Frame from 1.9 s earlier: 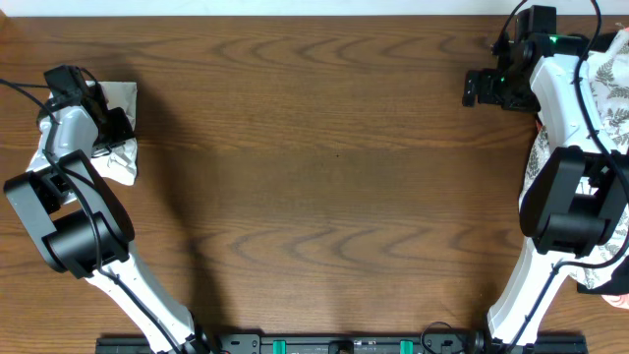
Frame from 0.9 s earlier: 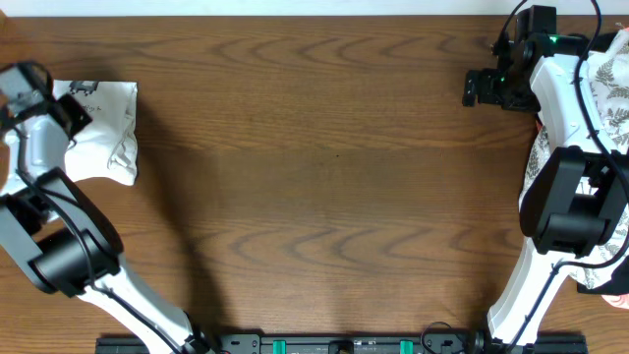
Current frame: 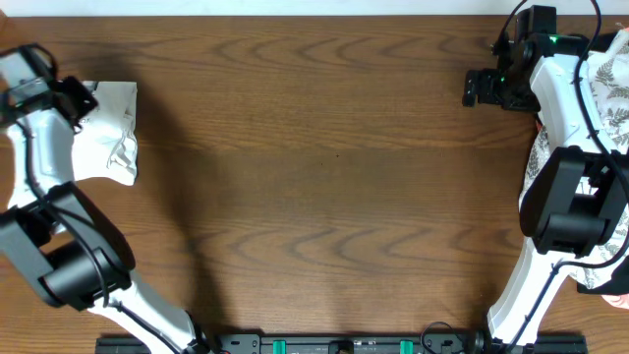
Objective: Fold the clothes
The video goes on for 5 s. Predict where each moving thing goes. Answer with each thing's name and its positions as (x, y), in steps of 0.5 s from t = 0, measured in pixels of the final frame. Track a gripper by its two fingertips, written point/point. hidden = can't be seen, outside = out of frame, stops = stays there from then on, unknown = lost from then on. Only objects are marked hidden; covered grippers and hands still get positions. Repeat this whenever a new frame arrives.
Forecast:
folded white printed T-shirt: (86, 133) (86, 133) (86, 133) (78, 135) (75, 136) (75, 135) (74, 135) (73, 134) (69, 133) stops
robot's left gripper: (68, 102)/(69, 101) (101, 125)/(101, 125) (108, 135)/(109, 135) (92, 138)/(93, 138) (97, 124)/(97, 124) (105, 118)/(106, 118) (115, 117)/(116, 116) (118, 117)/(119, 116) (111, 112)/(111, 112) (102, 101)/(115, 97) (90, 49)/(138, 34)

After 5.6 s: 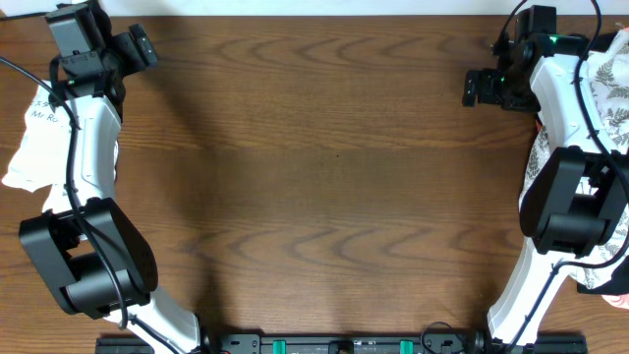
robot's right gripper: (465, 99)/(509, 105) (465, 99)/(509, 105) (457, 98)/(501, 103) (395, 67)/(449, 53) (467, 149)/(542, 125) (476, 205)/(542, 193) (456, 188)/(514, 180) (454, 192)/(509, 186) (449, 197)/(502, 191) stops

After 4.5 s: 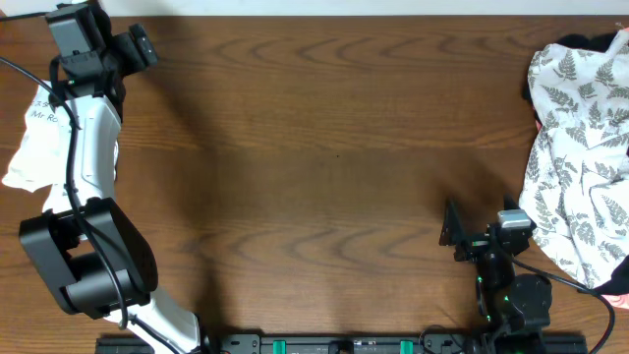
robot's left gripper: (92, 50)/(139, 35) (92, 50)/(140, 35) (92, 50)/(139, 35) (102, 77)/(150, 61) (140, 174)/(188, 160) (163, 219)/(207, 207) (168, 230)/(212, 219) (164, 218)/(210, 210) (176, 203)/(228, 205) stops

